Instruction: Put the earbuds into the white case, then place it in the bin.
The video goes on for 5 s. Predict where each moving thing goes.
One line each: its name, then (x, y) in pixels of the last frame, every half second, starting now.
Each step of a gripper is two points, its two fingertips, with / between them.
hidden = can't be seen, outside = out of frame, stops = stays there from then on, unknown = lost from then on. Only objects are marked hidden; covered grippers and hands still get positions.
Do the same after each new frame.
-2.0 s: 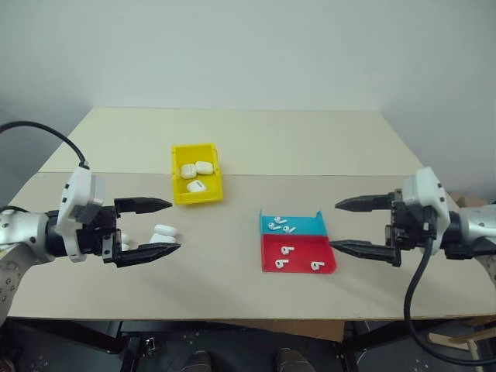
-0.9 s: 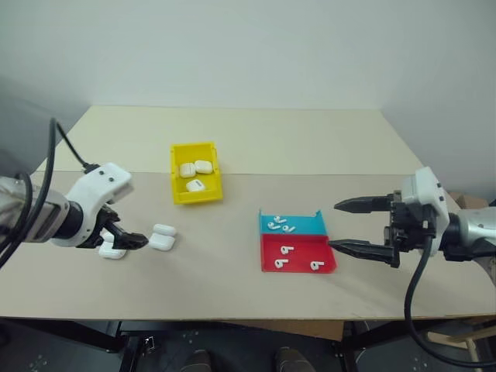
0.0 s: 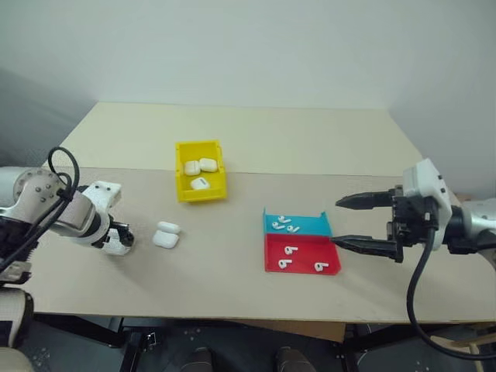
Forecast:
white earbud charging case: (115, 246) (115, 246) (115, 246) (116, 244) (131, 169) (173, 184) (216, 199) (238, 208) (240, 210) (239, 208) (244, 200)
white earbud: (318, 266) (318, 266) (318, 266) (318, 266) (318, 266) (318, 266) (318, 266) (318, 266) (318, 265) (317, 264) (300, 187)
left gripper: (105, 235)/(133, 241) (109, 242)/(139, 249) (109, 243)/(139, 249) (109, 244)/(129, 247) (126, 173)/(153, 176) (169, 182)/(191, 199) (213, 192)/(228, 221) (237, 199)/(249, 235) (239, 201)/(252, 236) (238, 199)/(252, 234) (242, 192)/(256, 225)
right gripper: (336, 204)/(330, 239) (334, 202)/(328, 239) (333, 205)/(328, 243) (334, 202)/(329, 240) (331, 203)/(325, 240) (324, 215)/(321, 246) (317, 227)/(317, 253) (317, 246)/(317, 269) (318, 255)/(317, 270) (316, 259)/(316, 268) (297, 184)/(295, 190)

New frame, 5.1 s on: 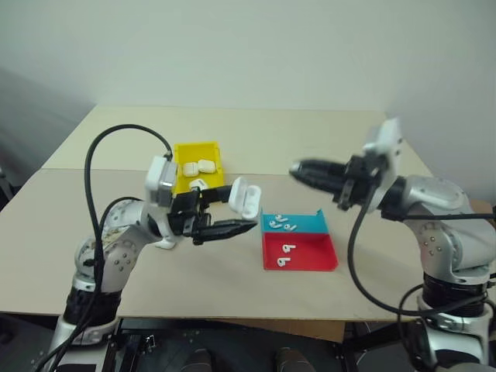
white earbud charging case: (245, 198) (254, 186) (253, 187) (252, 186) (245, 186) (231, 191) (225, 189) (223, 189) (221, 189) (222, 187) (234, 179)
white earbud: (295, 167) (270, 153) (258, 171) (258, 175) (253, 181) (239, 184) (233, 183) (230, 183) (228, 183) (229, 181) (242, 173)
white earbud: (290, 229) (290, 229) (290, 229) (290, 229) (290, 229) (290, 229) (288, 228) (286, 227) (284, 226) (288, 219) (296, 180)
left gripper: (243, 191)/(257, 223) (253, 180)/(267, 208) (252, 181)/(265, 210) (251, 180)/(265, 208) (244, 180)/(258, 208) (230, 184)/(244, 213) (224, 183)/(239, 212) (222, 183)/(237, 212) (220, 184)/(236, 212) (221, 182)/(237, 209) (233, 175)/(249, 202)
right gripper: (293, 165)/(290, 171) (268, 149)/(263, 157) (257, 166)/(251, 175) (263, 159)/(254, 175) (276, 165)/(268, 186) (284, 210)/(288, 221) (282, 217)/(288, 228) (281, 219)/(286, 228) (280, 221)/(285, 229) (285, 215)/(287, 222) (295, 175)/(293, 183)

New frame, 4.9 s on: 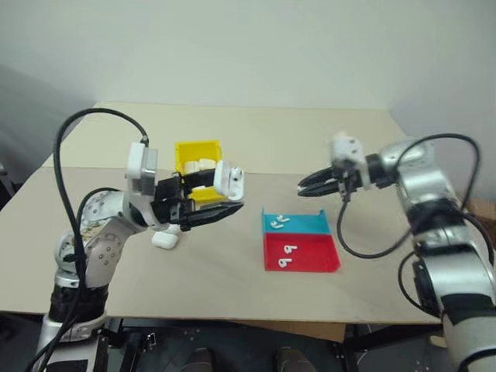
white earbud charging case: (229, 181) (254, 175) (257, 174) (256, 174) (256, 175) (256, 176) (256, 174) (261, 176) (284, 184) (277, 187) (211, 135)
white earbud: (236, 174) (262, 170) (262, 167) (263, 167) (261, 168) (263, 170) (263, 168) (267, 171) (290, 179) hidden hidden
white earbud: (301, 189) (279, 142) (259, 173) (257, 177) (258, 175) (260, 177) (261, 180) (266, 183) (290, 190) hidden hidden
left gripper: (228, 176)/(244, 204) (253, 170)/(267, 197) (256, 170)/(270, 195) (255, 170)/(269, 195) (256, 170)/(270, 196) (256, 172)/(270, 198) (255, 170)/(269, 195) (259, 172)/(272, 196) (283, 178)/(295, 202) (272, 176)/(285, 200) (201, 136)/(225, 139)
right gripper: (298, 184)/(298, 194) (280, 135)/(277, 139) (261, 166)/(255, 173) (258, 173)/(253, 181) (260, 165)/(255, 173) (263, 170)/(257, 177) (260, 171)/(255, 185) (275, 177)/(268, 196) (259, 153)/(257, 157) (268, 177)/(267, 181) (289, 157)/(288, 160)

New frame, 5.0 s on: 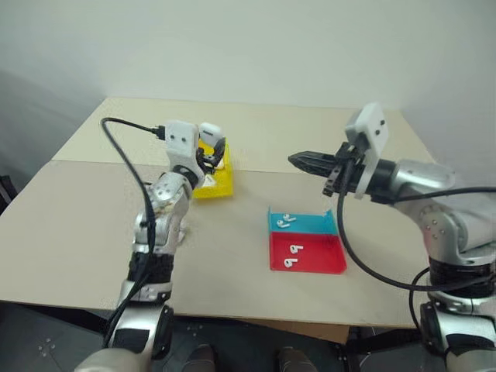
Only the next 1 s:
white earbud charging case: (211, 135) (218, 164) (216, 184)
yellow plastic bin: (198, 172) (208, 167) (206, 176)
left gripper: (201, 136)/(225, 139) (206, 163)/(224, 164) (178, 119)/(210, 134)
right gripper: (289, 157)/(288, 160) (280, 165)/(279, 168) (288, 172)/(286, 175)

